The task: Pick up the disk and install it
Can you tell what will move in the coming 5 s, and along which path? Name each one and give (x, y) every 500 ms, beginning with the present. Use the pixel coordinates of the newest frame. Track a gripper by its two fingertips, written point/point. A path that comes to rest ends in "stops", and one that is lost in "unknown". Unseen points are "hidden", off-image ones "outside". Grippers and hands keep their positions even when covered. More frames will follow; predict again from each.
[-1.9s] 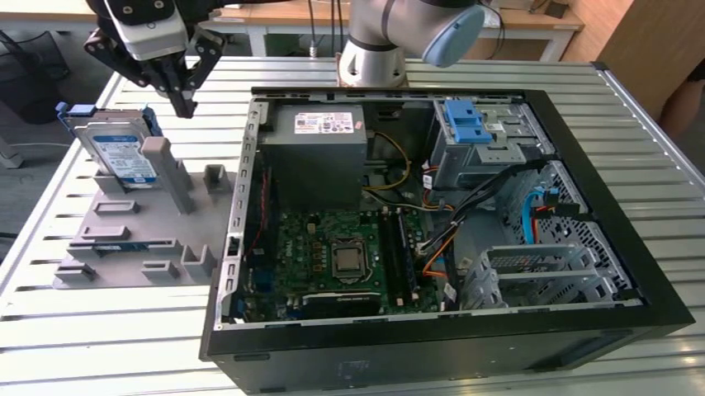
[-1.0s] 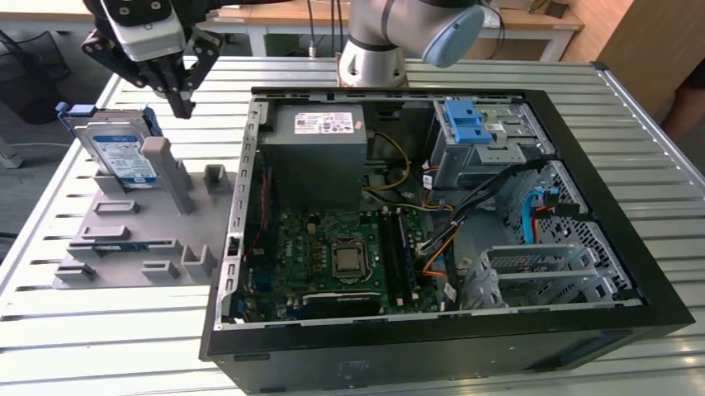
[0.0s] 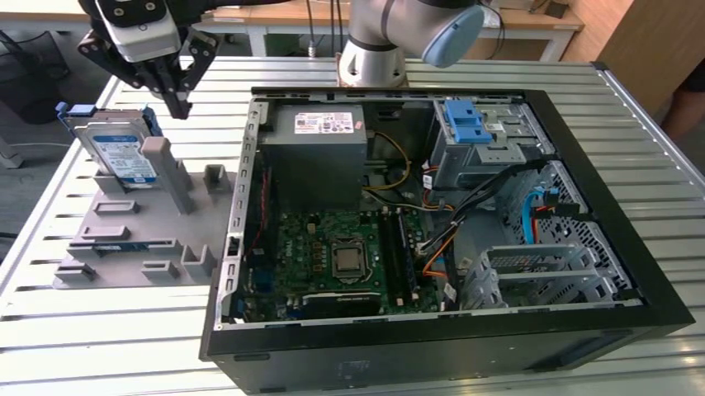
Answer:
gripper: (187, 119)/(186, 119) (185, 119)/(185, 119) (183, 119)/(183, 119) (182, 119)/(181, 119) (180, 120)/(180, 120) (179, 120)/(178, 120) (177, 120)/(177, 120) (176, 120)/(175, 120) (174, 120)/(174, 120) (172, 120)/(171, 120) (168, 119)/(168, 119)

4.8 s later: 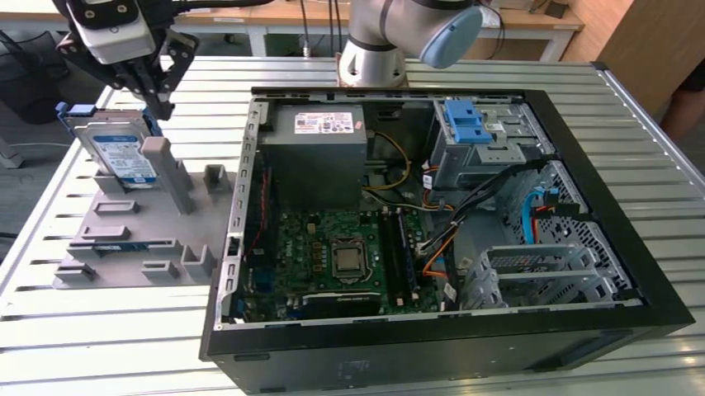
gripper: (170, 120)/(169, 120) (167, 118)/(166, 118) (164, 115)/(164, 115) (162, 114)/(161, 114) (159, 114)/(159, 114) (158, 113)/(157, 113) (156, 113)/(156, 113) stops

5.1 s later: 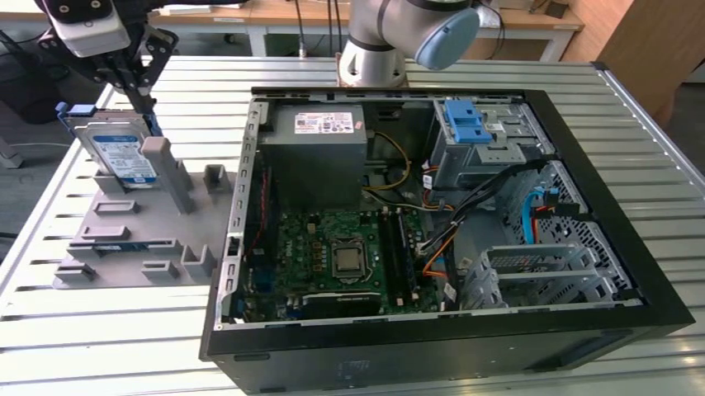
gripper: (151, 114)/(151, 114) (147, 114)/(147, 114) (142, 114)/(141, 114) (132, 113)/(132, 113) (120, 111)/(120, 111) (109, 110)/(108, 110) (96, 107)/(95, 107) (85, 103)/(84, 103) (78, 102)/(78, 102) stops

